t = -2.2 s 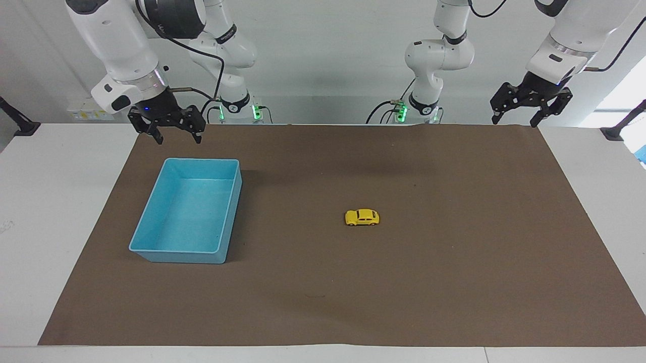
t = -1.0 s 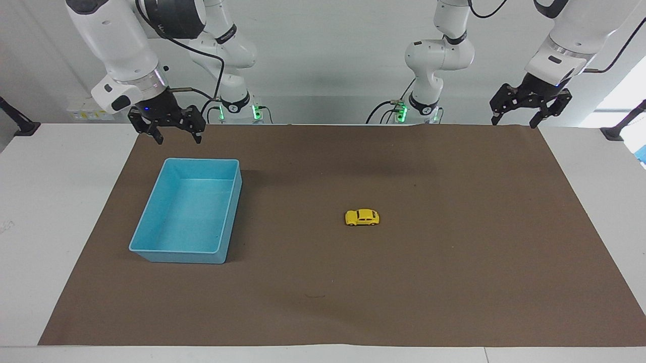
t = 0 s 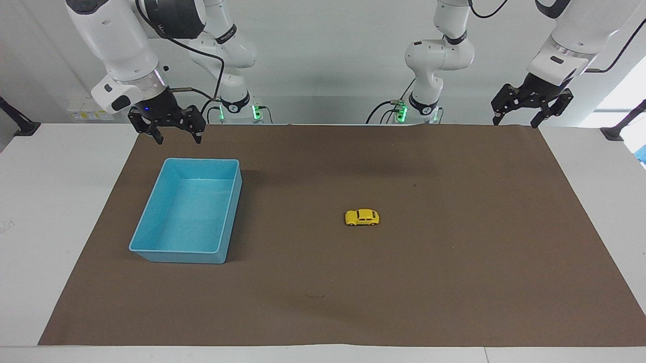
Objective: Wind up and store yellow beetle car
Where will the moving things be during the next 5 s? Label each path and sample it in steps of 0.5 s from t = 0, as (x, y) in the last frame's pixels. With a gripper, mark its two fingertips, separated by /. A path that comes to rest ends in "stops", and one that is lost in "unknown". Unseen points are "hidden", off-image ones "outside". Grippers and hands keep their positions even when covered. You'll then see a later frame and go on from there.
robot's left gripper: (498, 122)/(533, 125) (497, 126)/(530, 124) (485, 134)/(511, 124) (468, 150)/(478, 130) (431, 163)/(429, 139) (404, 177)/(395, 152) (380, 192)/(369, 169) (374, 211)/(362, 189) (372, 223)/(360, 201) (370, 225)/(359, 206) (365, 222)/(360, 211)

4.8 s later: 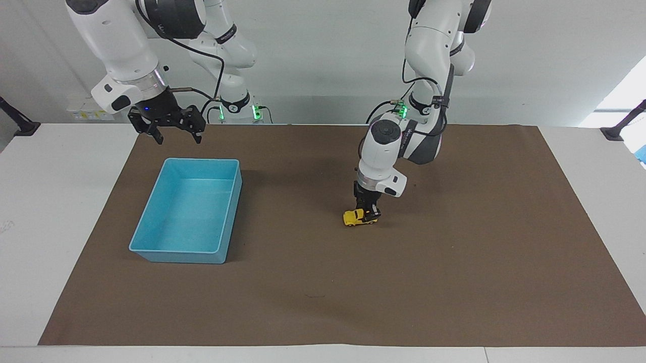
yellow beetle toy car: (360, 217) (361, 217) (379, 218) (403, 221) (424, 223) (429, 224) (425, 225) (385, 224) (289, 225) (250, 226) (250, 226)
robot's left gripper: (366, 222)/(360, 211) (366, 222)/(362, 211) (380, 223)/(375, 212) (408, 226)/(403, 215) (431, 229)/(426, 218) (439, 235)/(433, 220) (446, 235)/(436, 210) (449, 234)/(438, 209) (452, 234)/(440, 209) (459, 229)/(448, 203) (469, 211)/(462, 186)

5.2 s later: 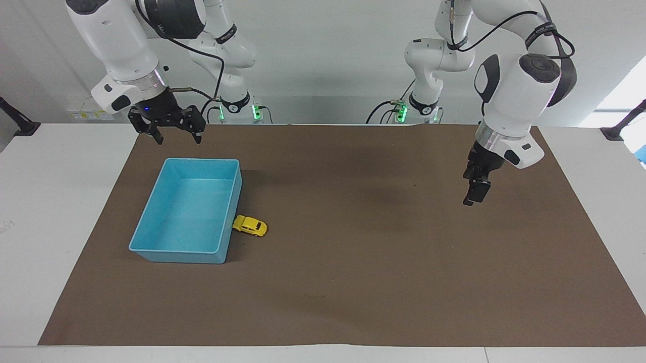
robot's left gripper: (469, 204)/(468, 179) (468, 188)/(484, 170) (477, 167)/(507, 162) (484, 135)/(520, 136) (497, 122)/(533, 125) (494, 120)/(531, 123) stops
robot's right gripper: (162, 141)/(197, 141) (161, 141)/(197, 141) (162, 141)/(197, 141) (170, 140)/(205, 141) (189, 135)/(220, 143) (210, 130)/(237, 144) (223, 125)/(243, 144) (230, 124)/(241, 147) (243, 133)/(245, 159) (253, 152)/(249, 177) (259, 167)/(254, 191)

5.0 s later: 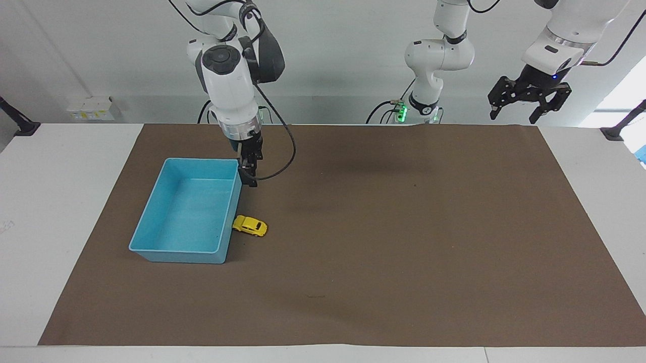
yellow beetle toy car: (250, 226) (250, 226) (250, 226) (250, 226) (250, 226) (251, 227) (252, 226) (253, 223) (255, 218) (260, 209) (259, 195)
robot's right gripper: (259, 166)/(254, 190) (260, 179)/(254, 203) (258, 196)/(250, 219) (256, 212)/(248, 236) (254, 218)/(248, 237) (253, 223)/(250, 234) (254, 220)/(250, 232) (254, 217)/(251, 229) (263, 208)/(262, 220) (260, 193)/(263, 205) (260, 186)/(265, 197)

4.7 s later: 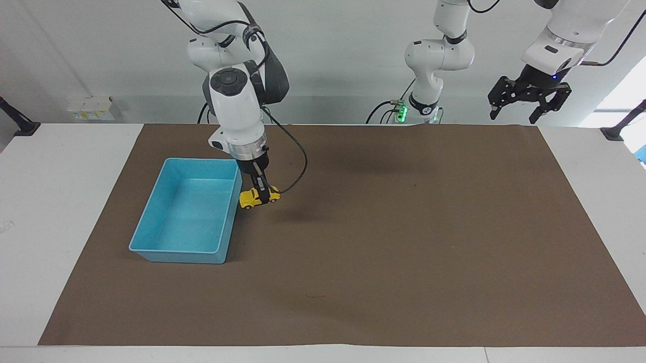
yellow beetle toy car: (259, 198) (259, 193) (243, 186) (220, 182) (200, 181) (186, 180) (179, 180) (181, 187) (188, 205) (198, 213) (203, 216)
robot's right gripper: (260, 190)/(264, 201) (258, 183)/(265, 193) (244, 175)/(254, 183) (221, 174)/(234, 179) (194, 173)/(209, 175) (176, 170)/(192, 171) (175, 169)/(191, 170) (177, 187)/(192, 187) (186, 201)/(200, 201) (194, 207)/(207, 208) (198, 209)/(211, 209)

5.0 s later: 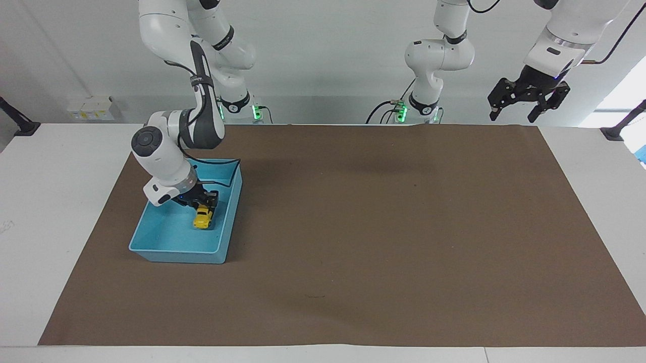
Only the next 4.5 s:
robot's right gripper: (198, 208)/(212, 209) (199, 210)/(212, 210) (187, 208)/(215, 208) (173, 199)/(204, 200) (181, 184)/(214, 185) (188, 162)/(222, 164) (176, 144)/(211, 147) (165, 132)/(201, 135) (155, 130)/(193, 131) (156, 126)/(194, 126)

